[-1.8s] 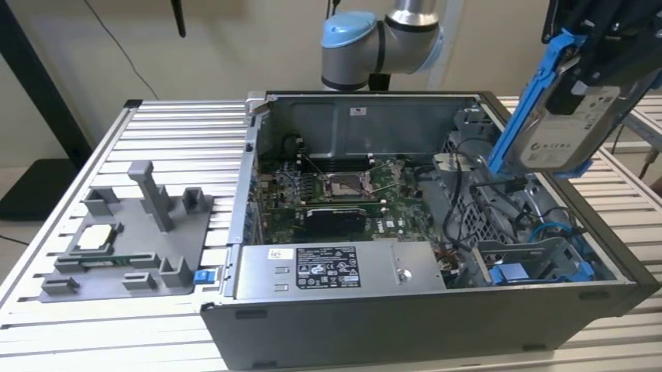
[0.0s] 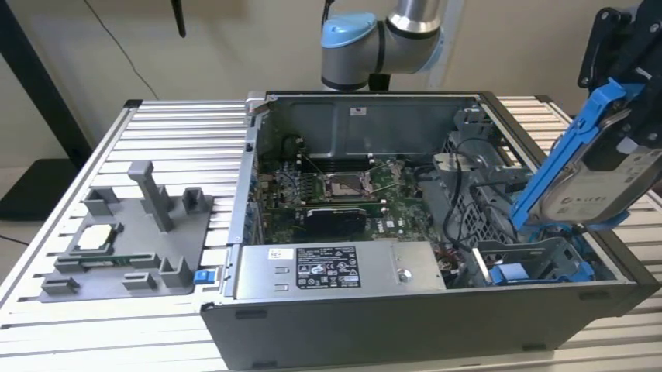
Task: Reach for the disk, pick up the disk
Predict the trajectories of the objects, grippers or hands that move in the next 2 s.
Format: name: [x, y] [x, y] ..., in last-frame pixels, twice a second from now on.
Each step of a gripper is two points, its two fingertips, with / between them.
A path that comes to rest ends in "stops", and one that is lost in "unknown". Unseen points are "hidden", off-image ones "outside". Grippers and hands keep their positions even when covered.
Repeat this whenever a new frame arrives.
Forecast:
hard disk in blue caddy: [596, 165] [588, 173] [575, 182] [564, 189] [559, 192]
gripper: [588, 158]/[588, 158] [576, 169]/[576, 169] [559, 177]/[559, 177] [555, 184]/[555, 184] [549, 185]/[549, 185]

